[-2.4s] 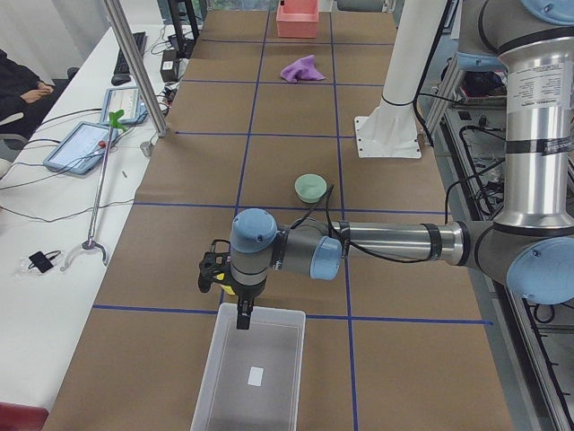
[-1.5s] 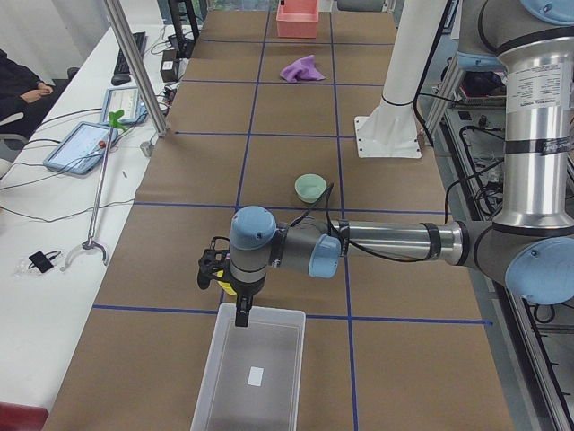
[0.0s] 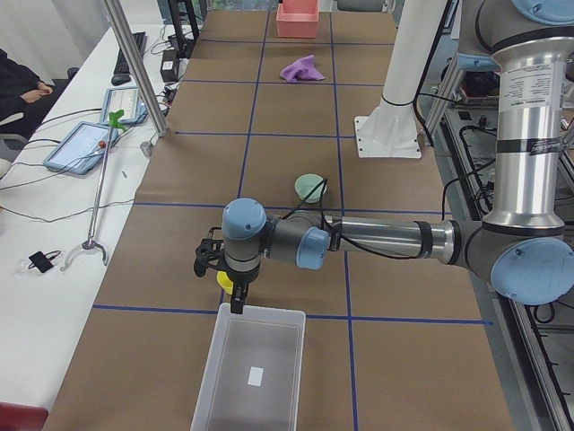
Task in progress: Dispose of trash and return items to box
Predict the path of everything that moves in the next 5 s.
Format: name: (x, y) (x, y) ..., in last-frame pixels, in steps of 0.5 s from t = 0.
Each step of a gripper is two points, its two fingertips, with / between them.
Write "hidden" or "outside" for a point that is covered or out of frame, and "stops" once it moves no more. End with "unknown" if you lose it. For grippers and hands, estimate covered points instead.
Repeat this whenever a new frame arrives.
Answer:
pale green bowl: (310, 188) (310, 188) (310, 188) (310, 188) (310, 188) (309, 187) (307, 186) (305, 185) (295, 178) (281, 168) (274, 163)
robot's left gripper: (239, 310)/(246, 279) (232, 299)/(236, 268) (222, 254)/(221, 227) (254, 207)/(250, 185) (283, 197)/(279, 177) (301, 204)/(297, 185) (307, 207)/(304, 189) (307, 202)/(307, 198) (309, 185)/(309, 184) (292, 174)/(291, 174) (266, 185)/(266, 184)
robot's right gripper: (282, 8)/(284, 2) (282, 8)/(284, 2) (282, 8)/(283, 2) (282, 10)/(283, 4) (282, 12)/(283, 6) (282, 14)/(283, 8) (281, 16)/(283, 9) (281, 16)/(283, 10) (282, 20)/(283, 14) (285, 38)/(284, 31) (291, 63)/(287, 55)

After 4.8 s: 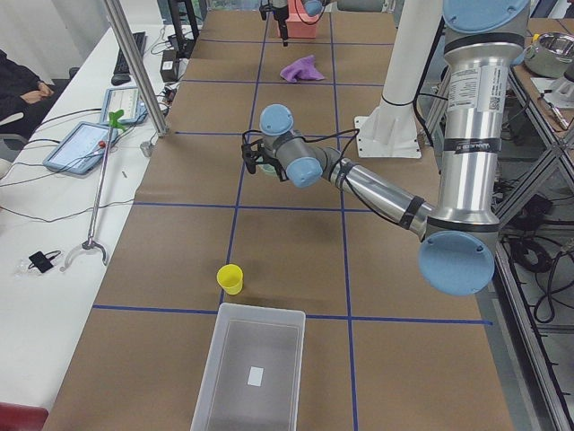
pale green bowl: (274, 163) hidden hidden hidden hidden hidden hidden hidden hidden (250, 350) (250, 350)
purple cloth: (302, 70) (302, 70) (302, 70) (298, 65) (291, 52) (287, 26) (288, 13) (289, 5) hidden hidden hidden
robot's left gripper: (278, 176)/(278, 176) (257, 201)/(257, 201) (246, 235)/(246, 234) (241, 289)/(241, 288) (242, 341)/(242, 340) (246, 375)/(245, 374) (246, 377)/(246, 376) (253, 361)/(253, 359) (255, 362)/(255, 338) (224, 315)/(223, 281) (209, 278)/(206, 247)
robot's right gripper: (287, 52)/(284, 44) (294, 69)/(290, 61) (298, 75)/(294, 67) (295, 69)/(295, 69) (292, 45)/(292, 45) (287, 16)/(287, 16) outside outside outside outside outside

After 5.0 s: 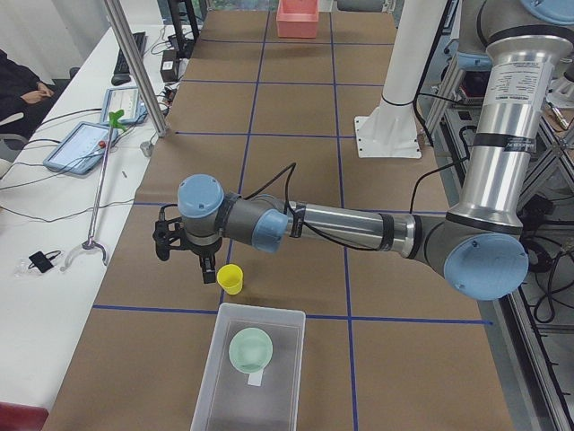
yellow cup: (231, 279) (231, 279) (231, 279) (231, 279) (231, 279) (231, 279) (231, 279) (230, 269) (226, 254) hidden hidden
robot's left gripper: (209, 277)/(206, 246) (211, 261)/(208, 232) (212, 266)/(209, 238) (214, 289)/(212, 261) (223, 289)/(221, 265) (233, 298)/(231, 275) (236, 298)/(234, 285) (235, 277)/(235, 276) (226, 268)/(226, 267) (225, 318)/(224, 317) (252, 382)/(252, 381)

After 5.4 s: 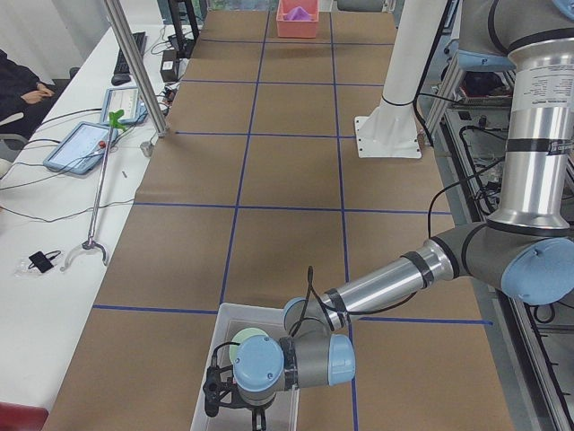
robot's left gripper: (258, 410)/(258, 408) (253, 417)/(253, 416) (255, 422)/(255, 420) (254, 425)/(252, 410) (233, 415)/(234, 373) (204, 341)/(213, 304) (216, 290)/(226, 259) (224, 300)/(233, 269) (227, 302)/(236, 272) stops

